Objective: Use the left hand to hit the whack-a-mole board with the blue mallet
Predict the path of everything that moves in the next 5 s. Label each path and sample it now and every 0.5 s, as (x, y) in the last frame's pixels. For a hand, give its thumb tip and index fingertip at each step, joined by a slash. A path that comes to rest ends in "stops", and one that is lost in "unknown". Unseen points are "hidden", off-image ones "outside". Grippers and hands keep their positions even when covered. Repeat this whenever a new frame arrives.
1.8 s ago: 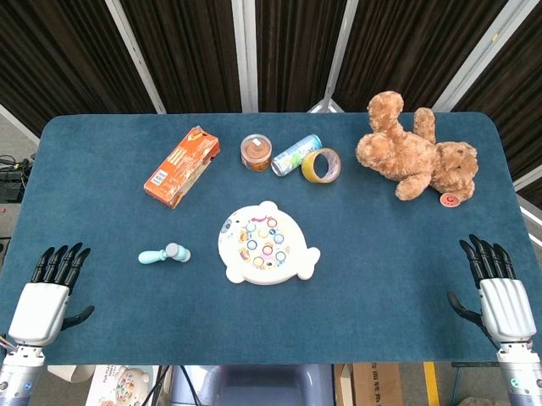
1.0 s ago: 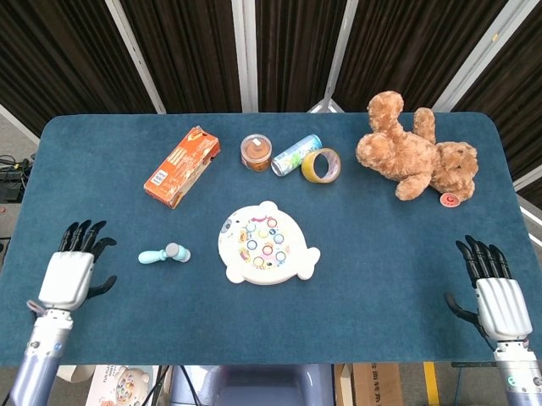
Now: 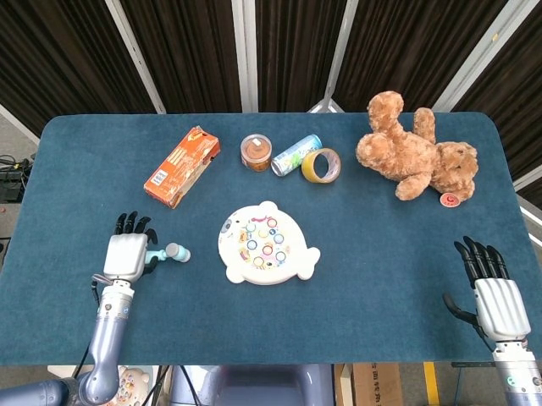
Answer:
light blue toy mallet: (166, 255) (166, 255) (166, 254) (166, 254) (166, 253) (167, 250) (170, 239) (187, 226) (210, 219) (231, 219) (237, 218)
left robot hand: (156, 258)/(156, 242) (164, 257)/(164, 244) (168, 256)/(167, 243) (170, 257)/(169, 243) (170, 257)/(169, 243) (171, 253)/(170, 239) (173, 243)/(174, 229) (188, 230)/(191, 215) (210, 225)/(215, 208) (230, 225)/(236, 207) (238, 224)/(243, 205)

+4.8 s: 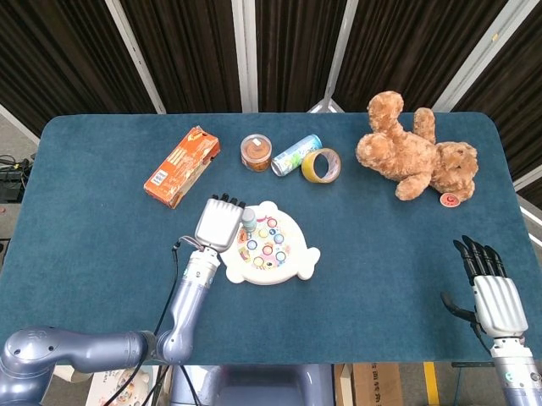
light blue toy mallet: (237, 217) (236, 219) (241, 217) (249, 217) (252, 223) (251, 226) (237, 225) (207, 226) (164, 239) (161, 248) (164, 252)
left robot hand: (238, 223)/(244, 205) (237, 225)/(243, 206) (242, 223)/(248, 205) (250, 223)/(257, 205) (252, 228)/(259, 210) (252, 231)/(257, 212) (237, 231)/(243, 212) (208, 232)/(214, 214) (166, 244)/(169, 227) (162, 254)/(166, 237) (166, 258)/(170, 241)

